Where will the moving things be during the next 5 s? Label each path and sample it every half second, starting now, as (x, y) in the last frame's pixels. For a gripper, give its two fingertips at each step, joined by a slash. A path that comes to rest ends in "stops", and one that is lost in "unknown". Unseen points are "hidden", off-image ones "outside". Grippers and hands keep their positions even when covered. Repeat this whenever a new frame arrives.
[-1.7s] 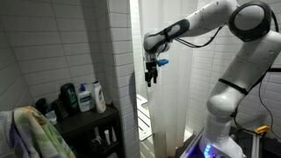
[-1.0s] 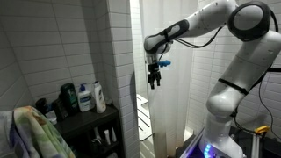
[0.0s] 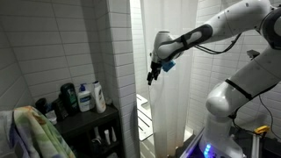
white shower curtain: (169, 72) (169, 72) (169, 72) (170, 72) (173, 72) (177, 72) (180, 73) (182, 74) (182, 74) (179, 73) (179, 74)
gripper: (155, 80)/(150, 85) (148, 70)/(141, 75) (150, 65)/(143, 69) (154, 69)/(152, 70) (164, 67)/(164, 67) (175, 64)/(175, 64) (182, 61)/(182, 61) (185, 59)/(185, 59) (188, 61)/(187, 61) (173, 71)/(170, 72) (164, 79)/(164, 79)

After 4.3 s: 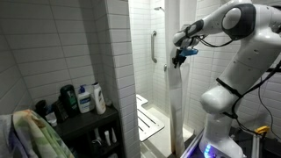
white shower curtain: (180, 73) (178, 74) (180, 74) (180, 74) (179, 74) (178, 74) (179, 74) (181, 74) (185, 74) (188, 74) (191, 73)
gripper: (179, 67)/(175, 68) (164, 79)/(164, 79) (168, 76)/(168, 76) (174, 74)/(174, 74) (171, 64)/(166, 66) (175, 59)/(166, 63) (175, 57)/(166, 60) (182, 52)/(178, 54) (191, 52)/(191, 52) (200, 51)/(200, 51) (203, 50)/(203, 50)

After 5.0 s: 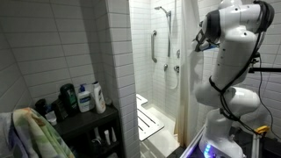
gripper: (203, 50)/(203, 50) (210, 48)/(210, 48) (208, 49)/(207, 49) (206, 50)/(206, 50) (203, 51)/(203, 51) (206, 55)/(201, 56) (200, 60)/(192, 62) (190, 66)/(182, 68) (180, 69)/(172, 73) (173, 70)/(166, 75) (164, 74)/(159, 81)

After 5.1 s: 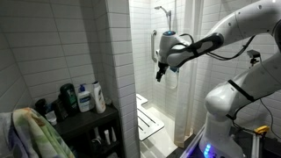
gripper: (163, 74)/(159, 81) (160, 75)/(157, 83) (161, 78)/(158, 86) (157, 80)/(158, 89) (152, 88)/(157, 99) (151, 89)/(157, 100) (141, 87)/(149, 97) (122, 96)/(134, 105) (100, 106)/(117, 115) (70, 119)/(90, 128) (41, 131)/(65, 140)

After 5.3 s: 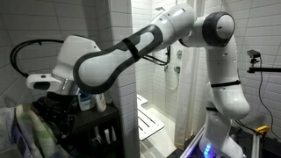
colourful patterned towel: (30, 137) (30, 137) (30, 136) (35, 135) (45, 133) (56, 126) (66, 110) (82, 95) (125, 94) (154, 98) (161, 106)
gripper: (34, 132)/(59, 142) (36, 132)/(49, 137) (42, 132)/(44, 133) (54, 128)/(55, 130) (66, 123)/(67, 124) (63, 89)/(65, 90) (62, 49)/(63, 50) (80, 29)/(82, 30) (123, 30)/(124, 31) (151, 41)/(151, 42) (164, 58)/(164, 59)

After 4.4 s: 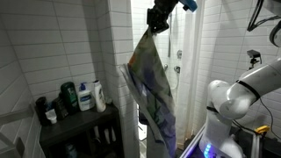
colourful patterned towel: (152, 97) (160, 104) (167, 111) (166, 113) (164, 114) (164, 115) (164, 117) (160, 116) (158, 114) (157, 112) (155, 109)
gripper: (147, 38)/(148, 39) (162, 55)/(163, 56) (170, 66)/(170, 67) (169, 70)/(169, 71) (167, 71)/(167, 72) (167, 73)/(167, 73) (165, 79)/(165, 80) (163, 77)/(163, 77) (162, 72)/(162, 72) (158, 66)/(158, 67) (154, 67)/(154, 67)

